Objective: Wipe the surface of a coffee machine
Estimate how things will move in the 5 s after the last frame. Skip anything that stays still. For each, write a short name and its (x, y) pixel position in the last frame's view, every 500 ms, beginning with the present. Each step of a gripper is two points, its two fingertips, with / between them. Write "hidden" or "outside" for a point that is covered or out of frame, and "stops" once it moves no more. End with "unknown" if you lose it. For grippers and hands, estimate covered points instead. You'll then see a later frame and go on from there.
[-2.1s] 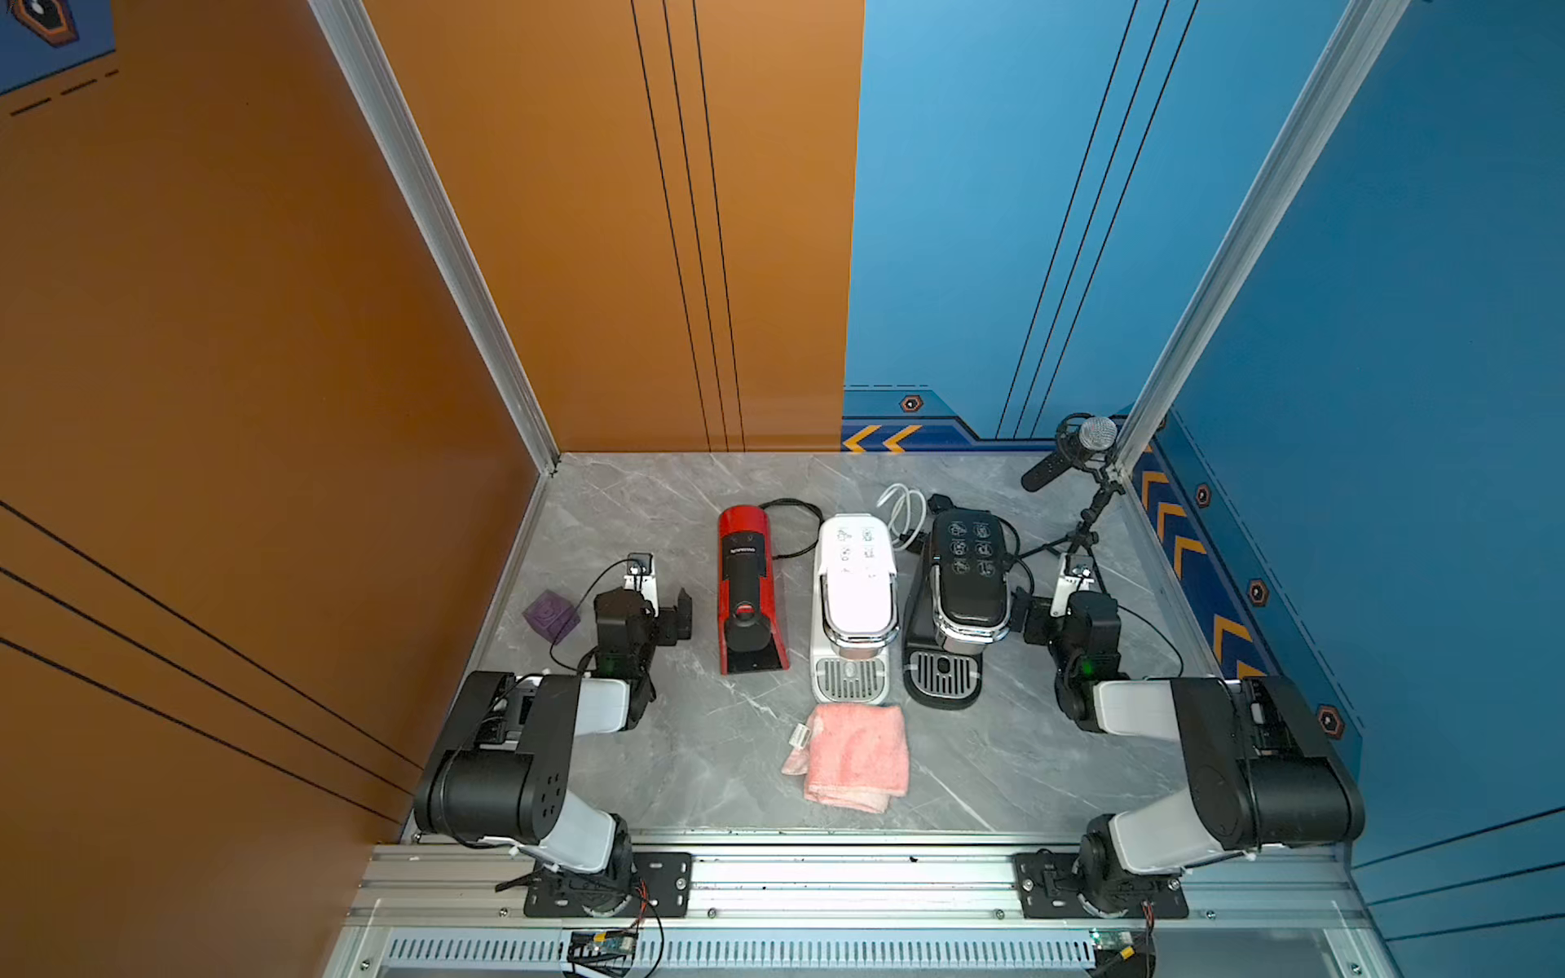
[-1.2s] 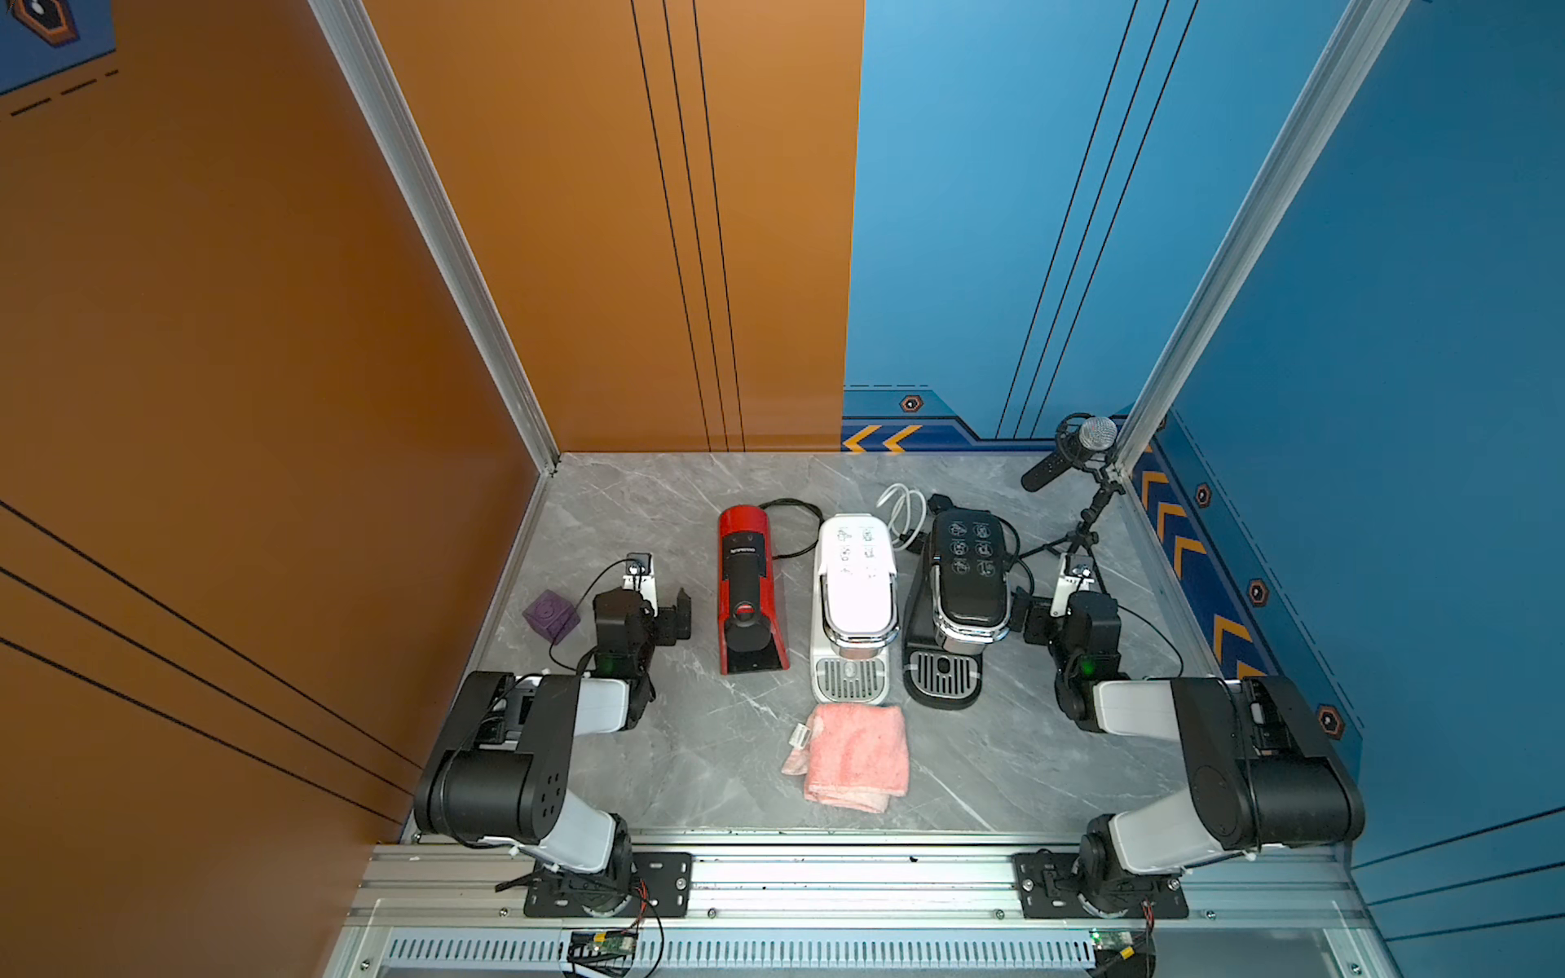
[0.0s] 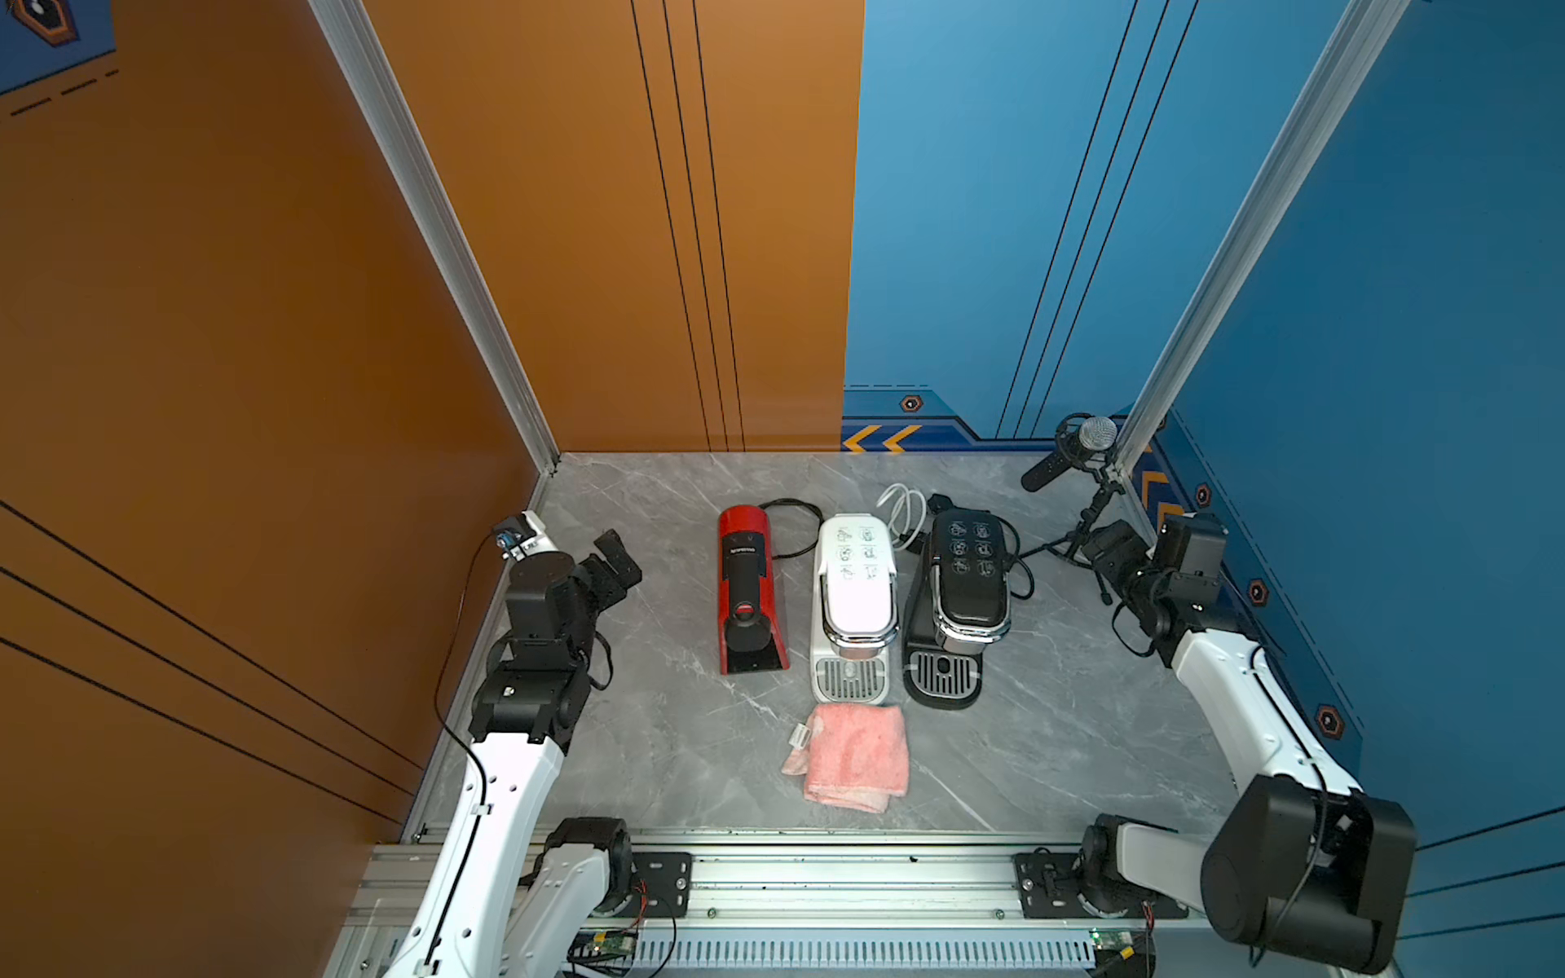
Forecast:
pink cloth: (853, 756) (853, 756) (853, 756) (853, 756) (853, 756) (852, 754) (848, 751) (846, 745) (848, 729) (850, 713) (864, 673)
robot's left gripper: (554, 571)/(614, 535) (592, 590)/(639, 558) (639, 572)/(681, 552) (672, 579)/(716, 565) (687, 586)/(737, 576) (673, 585)/(727, 571) (663, 586)/(717, 570) (665, 588)/(717, 572) (704, 593)/(749, 587) (710, 591)/(758, 586) (708, 566)/(756, 563)
robot's right gripper: (1092, 533)/(1128, 576) (1078, 550)/(1113, 582) (1026, 549)/(1063, 557) (923, 680)/(966, 669) (883, 732)/(944, 730) (834, 753)/(902, 753) (824, 752)/(884, 755) (855, 750)/(864, 751) (870, 739)/(881, 737) (870, 729)/(881, 725) (852, 682)/(863, 676)

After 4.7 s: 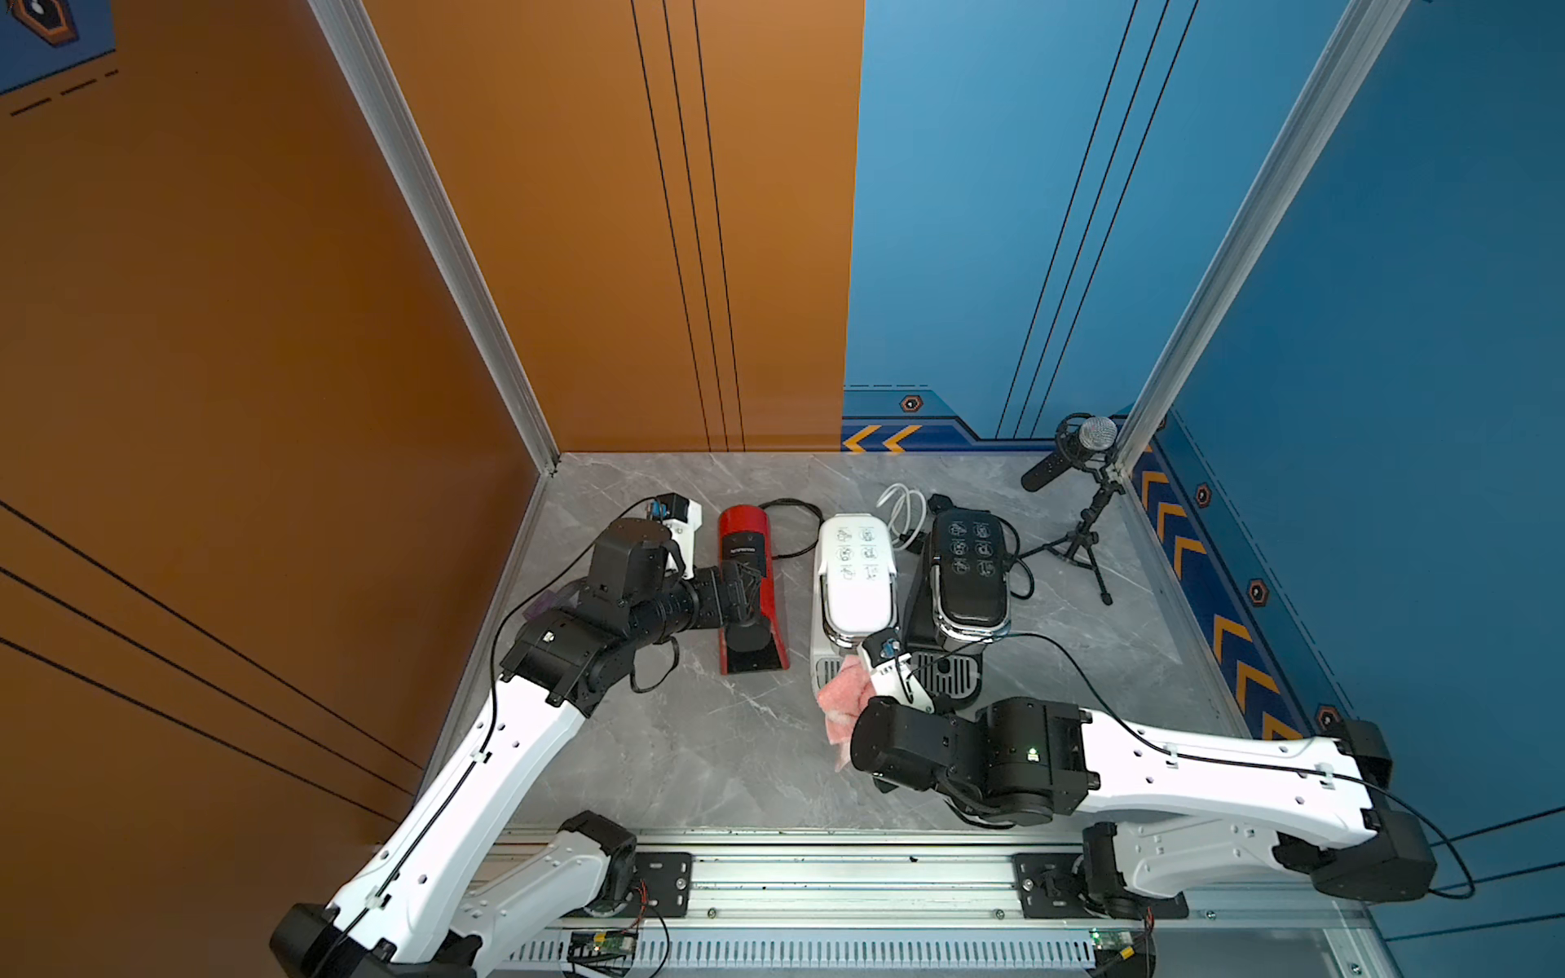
pink cloth: (851, 707) (872, 651) (894, 595) (911, 572) (916, 575) (915, 577) (922, 577) (922, 583) (918, 584) (874, 604) (823, 623)
red coffee machine: (748, 589) (748, 589) (748, 589) (748, 589) (748, 589) (748, 589) (748, 589) (748, 589) (735, 601) (707, 620) (678, 638)
robot's left gripper: (710, 580)/(759, 576) (716, 563)/(765, 562) (723, 574)/(774, 577) (724, 565)/(772, 567) (712, 579)/(777, 581) (719, 594)/(778, 595) (722, 594)/(778, 595) (718, 594)/(775, 595) (700, 605)/(757, 606) (655, 632)/(714, 629) (639, 646)/(700, 640)
robot's right gripper: (868, 720)/(878, 715) (869, 629)/(880, 623) (915, 574)/(927, 570) (917, 581)/(927, 577) (918, 584)/(928, 580) (916, 586)/(927, 582) (930, 586)/(940, 582) (925, 591)/(935, 588) (922, 592)/(932, 589) (895, 605)/(904, 601) (831, 627)/(841, 622)

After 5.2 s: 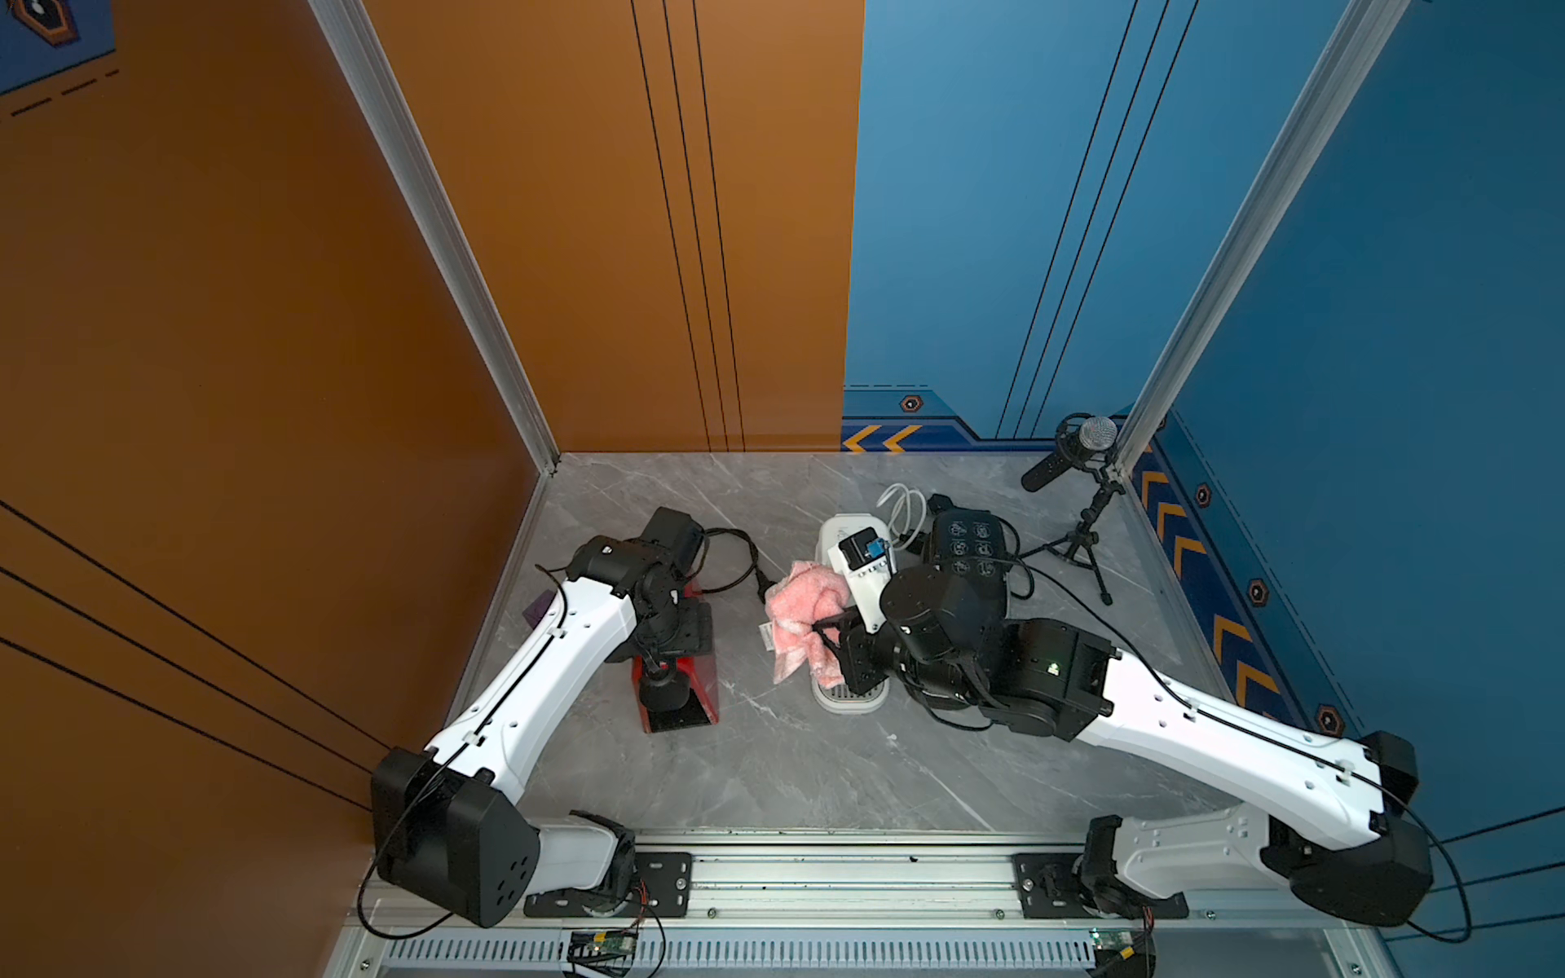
pink cloth: (807, 621) (792, 626) (721, 631) (697, 626) (684, 623) (697, 635) (721, 655) (717, 634) (704, 582) (707, 601) (729, 654)
robot's left gripper: (634, 649)/(697, 643) (621, 635)/(693, 627) (623, 602)/(638, 597) (613, 628)/(615, 627) (628, 648)/(629, 647) (628, 648)/(629, 647) (628, 646)/(629, 645) (628, 644)/(630, 643) (628, 635)/(629, 634) (631, 622)/(632, 621) (625, 632)/(650, 617)
robot's right gripper: (815, 627)/(825, 621) (798, 629)/(808, 624) (731, 633)/(741, 629) (698, 631)/(707, 627) (688, 626)/(698, 622) (704, 635)/(713, 633) (710, 657)/(719, 655) (718, 669)/(727, 667) (700, 582)/(709, 581) (702, 587)/(711, 586) (728, 666)/(737, 663)

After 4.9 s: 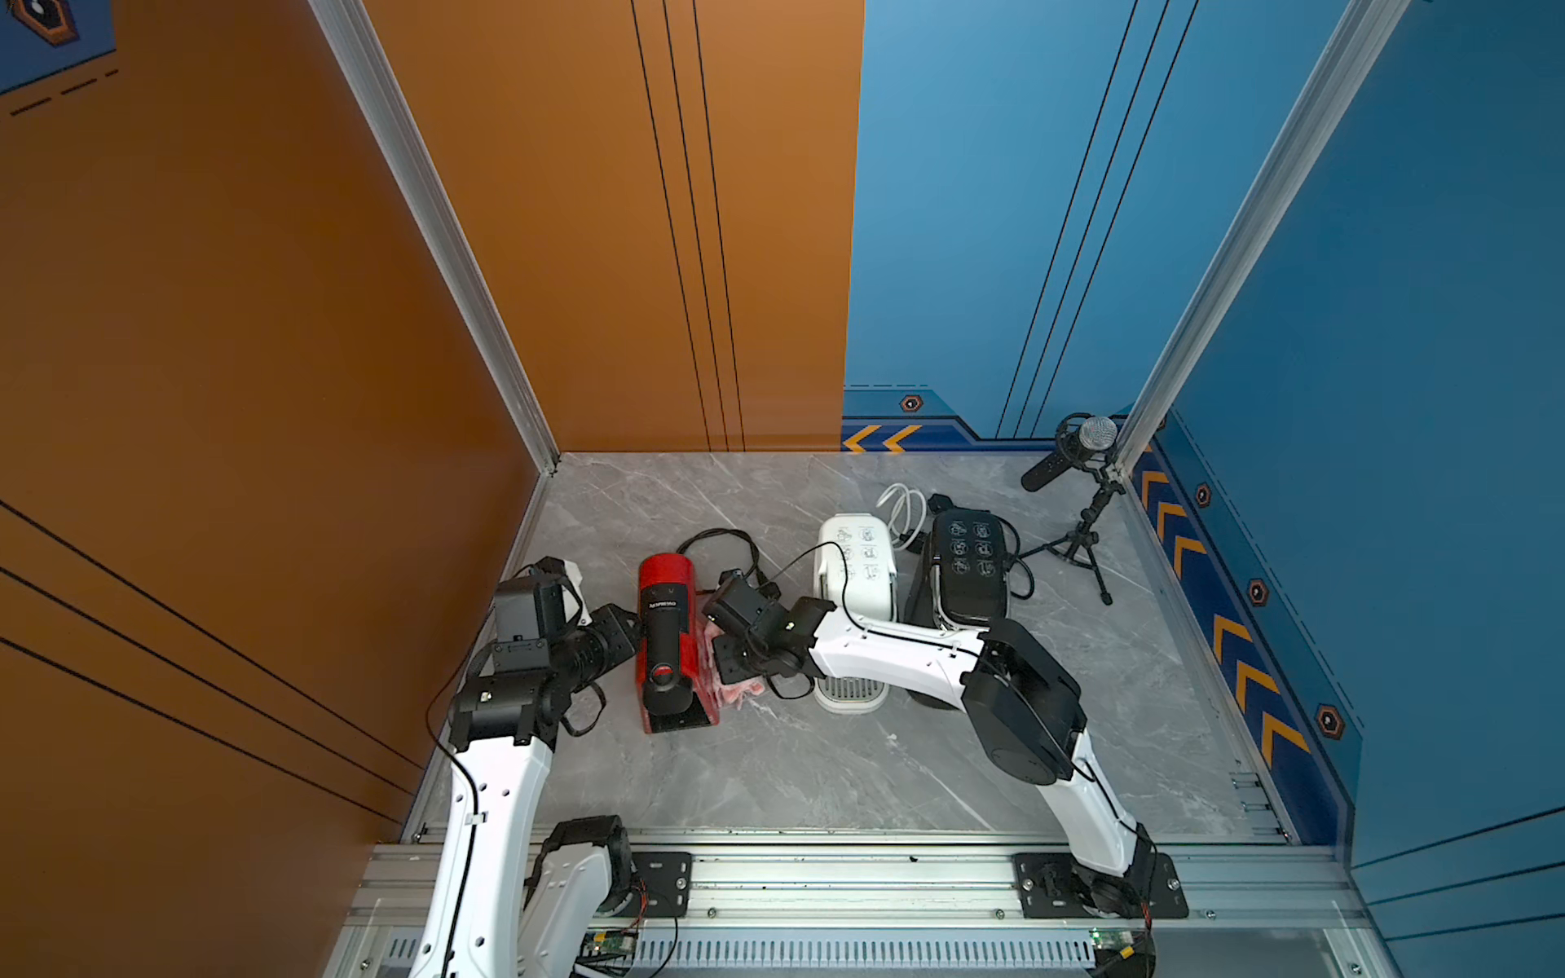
pink cloth: (734, 663) (712, 619) (712, 589) (724, 657) (727, 670) (725, 645) (721, 628) (714, 606) (724, 594) stops
robot's left gripper: (622, 631)/(641, 619) (627, 636)/(663, 615) (623, 640)/(662, 616) (627, 638)/(665, 616) (628, 639)/(665, 617) (630, 642)/(666, 618) (631, 645)/(664, 615) (634, 633)/(667, 603) (650, 618)/(684, 592) (653, 619)/(685, 594) (647, 635)/(679, 604)
robot's right gripper: (725, 659)/(734, 656) (713, 620)/(722, 617) (708, 587)/(716, 585) (724, 656)/(732, 653) (716, 674)/(726, 671) (706, 594)/(715, 593) (710, 627)/(719, 625) (704, 608)/(713, 605) (715, 596)/(724, 593) stops

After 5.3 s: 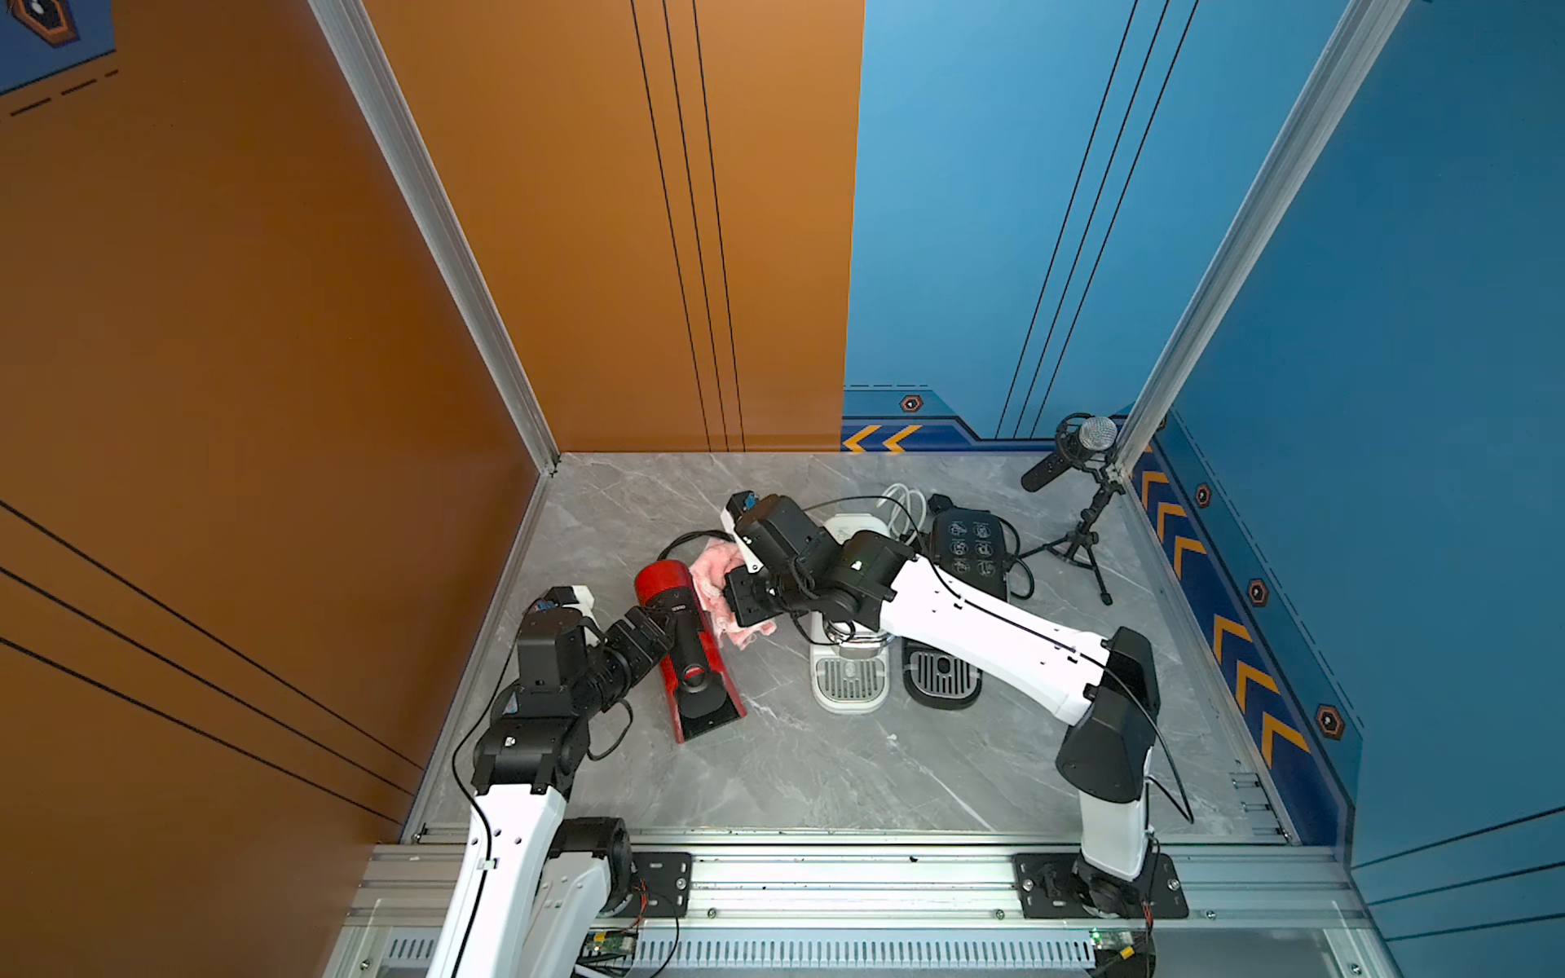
pink cloth: (729, 592) (726, 585) (724, 578) (727, 572) (729, 573) (727, 570) (720, 566) (692, 571) (658, 597) (629, 636) (630, 657)
robot's left gripper: (642, 649)/(674, 615) (676, 600)/(721, 576) (704, 585)/(742, 567) (701, 570)/(738, 549) (706, 573)/(747, 561) (723, 573)/(742, 561) (713, 558)/(735, 541) (711, 546)/(718, 542) (623, 584)/(634, 576) (609, 612)/(621, 604) (622, 623)/(634, 617)
robot's right gripper: (728, 593)/(737, 590) (730, 566)/(737, 565) (714, 587)/(719, 587) (713, 572)/(717, 574) (720, 568)/(724, 571) (717, 570)/(721, 573) (707, 579)/(711, 580) (702, 576)/(708, 578) (725, 634)/(754, 628) (712, 653)/(748, 637) (704, 645)/(748, 623)

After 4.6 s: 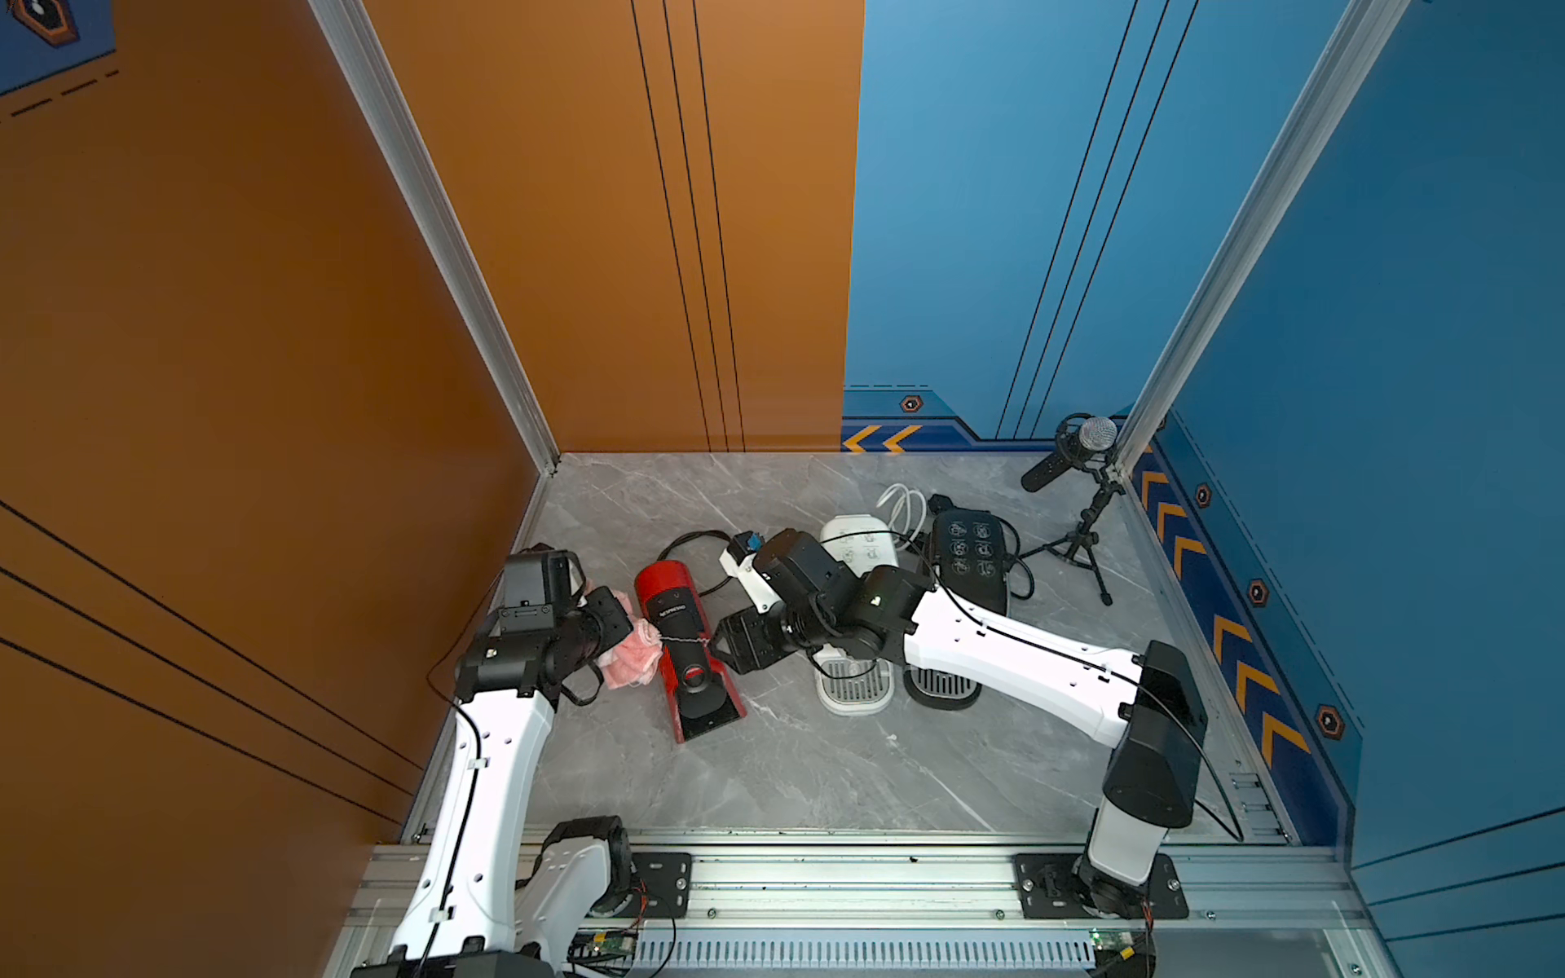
pink cloth: (626, 643) (631, 660) (645, 693) (653, 705) (660, 700) (670, 687) (659, 639) (657, 630) (664, 672) (659, 649) (670, 656)
red coffee machine: (687, 648) (687, 648) (689, 648) (692, 649) (700, 647) (713, 640) stops
robot's left gripper: (608, 620)/(620, 613) (625, 631)/(637, 624) (636, 674)/(647, 666) (641, 681)/(652, 673) (650, 671)/(661, 664) (670, 658)/(681, 652) (640, 583)/(650, 577) (646, 594)/(656, 587) (654, 658)/(665, 652) (647, 636)/(657, 629) (661, 623)/(671, 615)
robot's right gripper: (710, 648)/(748, 630) (704, 643)/(749, 620) (663, 609)/(717, 585) (651, 623)/(706, 595) (658, 617)/(706, 593) (681, 604)/(727, 583) (686, 617)/(737, 595) (711, 604)/(767, 577) (718, 614)/(772, 584) (727, 608)/(779, 579) (711, 623)/(755, 599)

